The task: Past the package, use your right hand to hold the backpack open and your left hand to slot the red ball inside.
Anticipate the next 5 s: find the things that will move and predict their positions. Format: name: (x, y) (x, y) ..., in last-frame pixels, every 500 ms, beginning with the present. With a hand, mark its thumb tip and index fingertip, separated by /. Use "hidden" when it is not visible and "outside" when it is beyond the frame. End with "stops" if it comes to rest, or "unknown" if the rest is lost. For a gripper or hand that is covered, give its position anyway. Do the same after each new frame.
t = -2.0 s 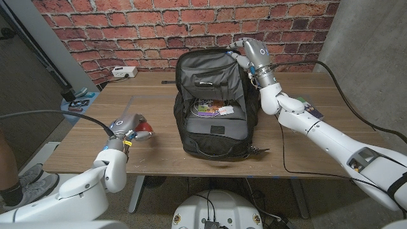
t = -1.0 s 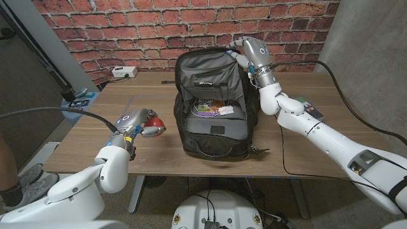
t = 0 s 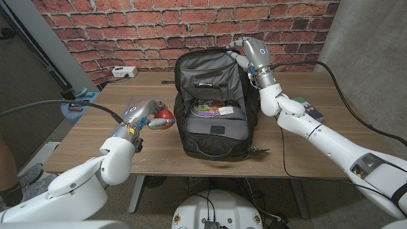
red ball: (164, 119) (169, 118) (174, 114) (179, 109) (190, 108) (198, 111) (201, 110) (207, 111) (212, 111) (217, 111) (216, 111)
left robot hand: (174, 121)/(166, 108) (179, 120)/(171, 106) (183, 116)/(175, 102) (189, 112)/(181, 98) (199, 111)/(193, 97) (206, 113)/(201, 99) (209, 113)/(205, 99) (215, 113)/(211, 100) (220, 113)/(217, 100) (224, 113)/(221, 101) (223, 114)/(221, 101)
right robot hand: (227, 52)/(226, 48) (226, 53)/(225, 49) (226, 55)/(225, 50) (225, 55)/(224, 50) (226, 56)/(224, 51) (227, 57)/(225, 52) (228, 58)/(226, 53) (229, 59)/(228, 54) stops

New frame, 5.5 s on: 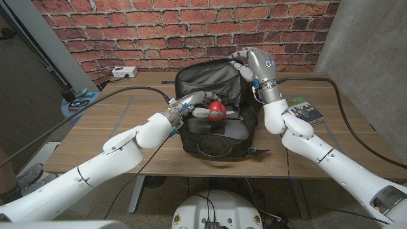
left robot hand: (223, 114)/(221, 101) (222, 115)/(222, 101) (221, 117)/(222, 102) (221, 112)/(225, 101) (214, 110)/(218, 102) (206, 110)/(210, 103) (198, 110)/(202, 106) (188, 112)/(193, 111) (176, 117)/(181, 118) (164, 119)/(170, 123) (157, 116)/(162, 119)

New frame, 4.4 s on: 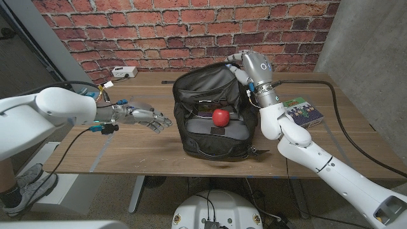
left robot hand: (165, 120)/(172, 123) (158, 117)/(164, 119) (153, 112)/(158, 114) (152, 105)/(157, 107) (154, 99)/(159, 100) (156, 93)/(161, 93) (158, 87)/(162, 86) (158, 81)/(163, 79) (158, 78)/(164, 76) (160, 77)/(165, 75) (162, 76)/(167, 75)
right robot hand: (228, 65)/(225, 61) (228, 66)/(225, 62) (228, 68)/(225, 64) (229, 73)/(226, 68) (231, 78)/(229, 73) (233, 83)/(231, 78) (232, 88)/(230, 83) (230, 92)/(228, 87) (229, 96)/(227, 91) (232, 101)/(229, 95) (236, 106)/(233, 101)

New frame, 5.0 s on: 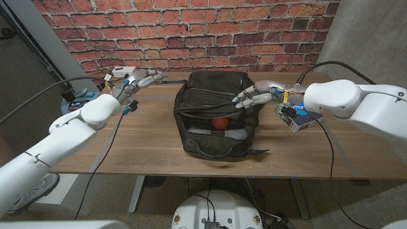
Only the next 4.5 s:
left robot hand: (162, 76)/(167, 75) (164, 77)/(169, 76) (164, 76)/(168, 75) (160, 76)/(165, 74) (157, 74)/(162, 72) (154, 72)/(159, 69) (150, 71)/(155, 69) stops
right robot hand: (236, 106)/(233, 101) (241, 107)/(237, 103) (243, 104)/(239, 101) (241, 98)/(238, 93) (241, 90)/(239, 85) (242, 82)/(241, 77) (243, 76)/(241, 71) (243, 71)/(240, 66) (244, 69)/(241, 65) (245, 68)/(242, 64)

